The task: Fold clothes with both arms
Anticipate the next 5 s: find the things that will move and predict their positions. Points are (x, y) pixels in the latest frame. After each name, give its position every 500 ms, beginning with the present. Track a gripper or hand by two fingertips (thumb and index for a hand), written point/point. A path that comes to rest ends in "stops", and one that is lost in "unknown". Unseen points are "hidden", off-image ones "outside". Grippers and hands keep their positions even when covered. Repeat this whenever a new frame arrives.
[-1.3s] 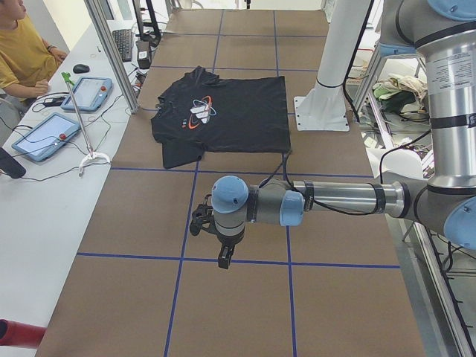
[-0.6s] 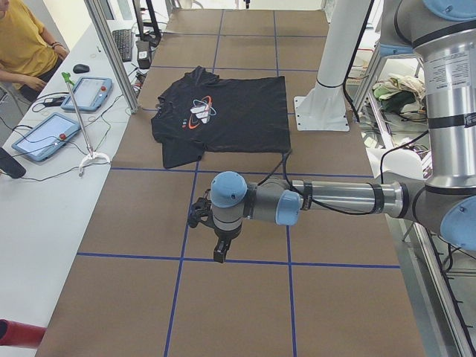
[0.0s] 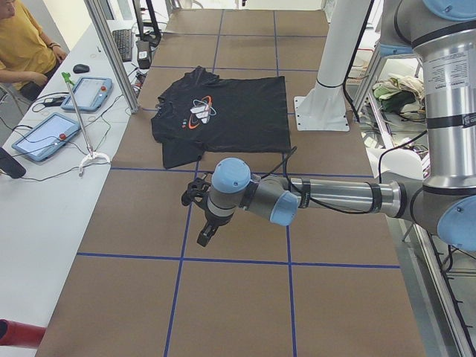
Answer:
human hand on the left: (44, 77)/(46, 82) (33, 79)/(34, 84) (23, 81)/(22, 87) (13, 83)/(10, 90) outside outside outside outside outside (13, 98)/(9, 103) outside
human hand on the right: (59, 57)/(64, 60) (59, 55)/(63, 58) (59, 53)/(62, 56) (59, 51)/(61, 54) outside outside outside outside outside (40, 54)/(43, 58) outside
robot's left gripper: (206, 243)/(221, 221) (176, 210)/(196, 194) (156, 189)/(176, 172) stops
robot's right gripper: (244, 8)/(241, 2) (233, 4)/outside (217, 8)/(213, 2) (207, 31)/(205, 26) (199, 56)/(199, 50) (199, 66)/(199, 60) (199, 71)/(199, 65) (199, 71)/(199, 67) (198, 69)/(198, 68) stops

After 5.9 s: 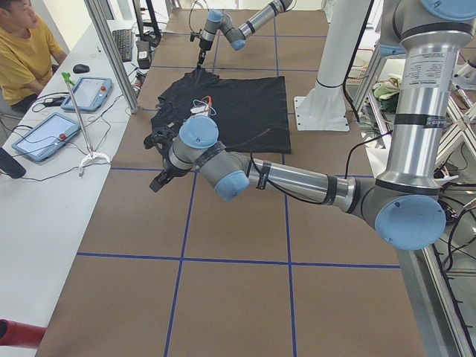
robot's left gripper: (157, 187)/(176, 170) (157, 187)/(176, 170) (157, 187)/(176, 171) (157, 187)/(176, 170) (157, 187)/(177, 170) (157, 186)/(177, 170) (156, 185)/(176, 169) (155, 167)/(174, 152) (153, 151)/(167, 136) (154, 164)/(164, 149) (157, 168)/(164, 154)
robot's right gripper: (198, 70)/(199, 67) (198, 70)/(199, 68) (197, 68)/(197, 68) (194, 61)/(194, 61) (187, 73)/(187, 73) (188, 89)/(188, 89) (191, 95)/(192, 92) (188, 80)/(192, 72) (200, 50)/(201, 43) (211, 32)/(209, 25) (215, 25)/(212, 19)

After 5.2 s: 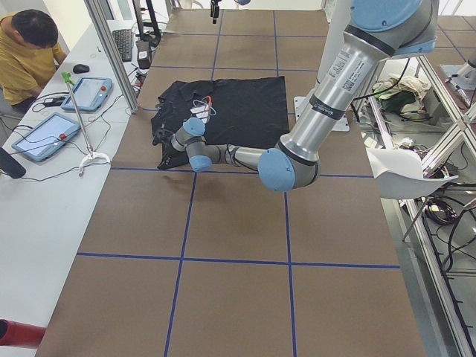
robot's left gripper: (159, 168)/(165, 155) (162, 167)/(166, 158) (163, 168)/(166, 160) (163, 168)/(166, 162) (164, 166)/(164, 165) (163, 161)/(163, 161) (165, 144)/(165, 144) (177, 125)/(177, 125) (185, 115)/(186, 115) (183, 112)/(184, 111) (184, 114)/(186, 107)

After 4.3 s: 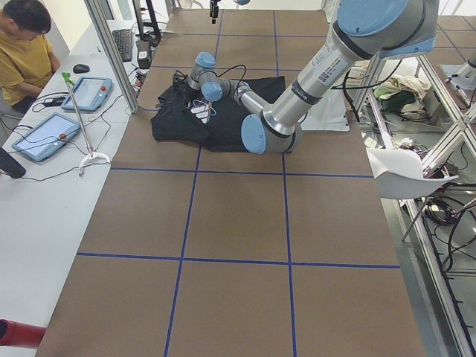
human hand on the left: (42, 90)/(45, 94) (42, 89)/(45, 93) (42, 89)/(45, 93) (42, 89)/(45, 93) (42, 89)/(45, 92) (43, 86)/(46, 90) (47, 78)/(50, 83) (49, 75)/(52, 80) (50, 76)/(54, 80) stops
human hand on the right: outside outside outside outside outside outside (62, 57)/(65, 60) (62, 57)/(66, 59) (62, 57)/(68, 57) (62, 58)/(68, 56) (51, 62)/(55, 66)
robot's left gripper: (184, 112)/(184, 112) (183, 112)/(184, 110) (190, 114)/(193, 101) (215, 109)/(220, 94) (244, 118)/(248, 102) (270, 135)/(272, 119) (281, 150)/(282, 135) (283, 154)/(284, 140) (285, 152)/(285, 145) stops
robot's right gripper: (214, 25)/(212, 19) (214, 25)/(212, 19) (214, 28)/(213, 22) (228, 42)/(228, 37) (251, 57)/(252, 52) (269, 69)/(270, 62) stops

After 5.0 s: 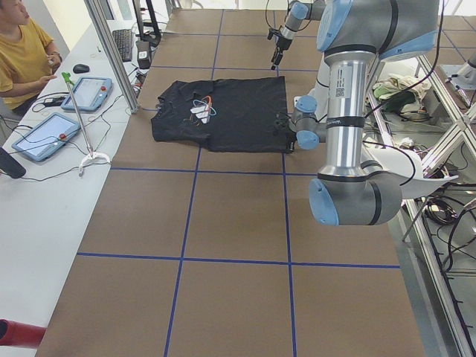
human hand on the left: (51, 75)/(57, 77) (58, 69)/(63, 71) (64, 63)/(70, 65) (71, 57)/(77, 58) (72, 57)/(78, 58) (73, 57)/(79, 57) (73, 57)/(79, 57) (73, 57)/(79, 57) (73, 57)/(79, 57) (78, 60)/(85, 64) (82, 62)/(90, 69)
human hand on the right: (51, 62)/(54, 66) (56, 59)/(57, 64) (62, 56)/(60, 61) (67, 54)/(62, 59) (68, 54)/(63, 59) (68, 54)/(63, 59) (68, 54)/(63, 59) (68, 54)/(63, 59) (68, 54)/(63, 59) (67, 57)/(67, 62) (66, 59)/(70, 64)
robot's left gripper: (286, 153)/(287, 146) (286, 150)/(286, 149) (286, 148)/(286, 148) (287, 146)/(287, 146) (287, 145)/(287, 145) (287, 145)/(287, 145) (287, 145)/(287, 145) (287, 145)/(287, 144) (287, 144)/(287, 143) (290, 135)/(290, 134) (287, 120)/(287, 119)
robot's right gripper: (272, 70)/(272, 63) (273, 70)/(273, 64) (276, 73)/(276, 65) (280, 78)/(279, 70) (281, 80)/(280, 74) (281, 80)/(280, 76) (281, 80)/(281, 77) (281, 80)/(281, 78) (282, 79)/(282, 79) (280, 76)/(280, 76) (270, 63)/(270, 63)

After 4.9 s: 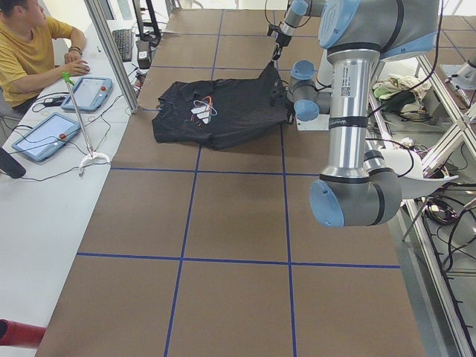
black printed T-shirt: (223, 109) (228, 109) (233, 109) (232, 111) (227, 115) (218, 116) (212, 116) (210, 116) (208, 116) stops
robot's left gripper: (289, 123)/(289, 122) (283, 112)/(283, 112) (293, 101)/(293, 101) (291, 105)/(291, 105) (255, 114)/(255, 114) (227, 116)/(227, 116) (205, 115)/(205, 115) (187, 119)/(187, 119) (176, 131)/(176, 130) (170, 146)/(170, 146) (170, 147)/(170, 147)
robot's right gripper: (271, 66)/(271, 66) (272, 54)/(272, 54) (288, 55)/(288, 55) (286, 54)/(286, 54) (257, 61)/(257, 61) (235, 54)/(235, 54) (215, 52)/(215, 52) (198, 56)/(199, 56) (191, 65)/(191, 65) (191, 72)/(191, 71) (190, 75)/(190, 74)

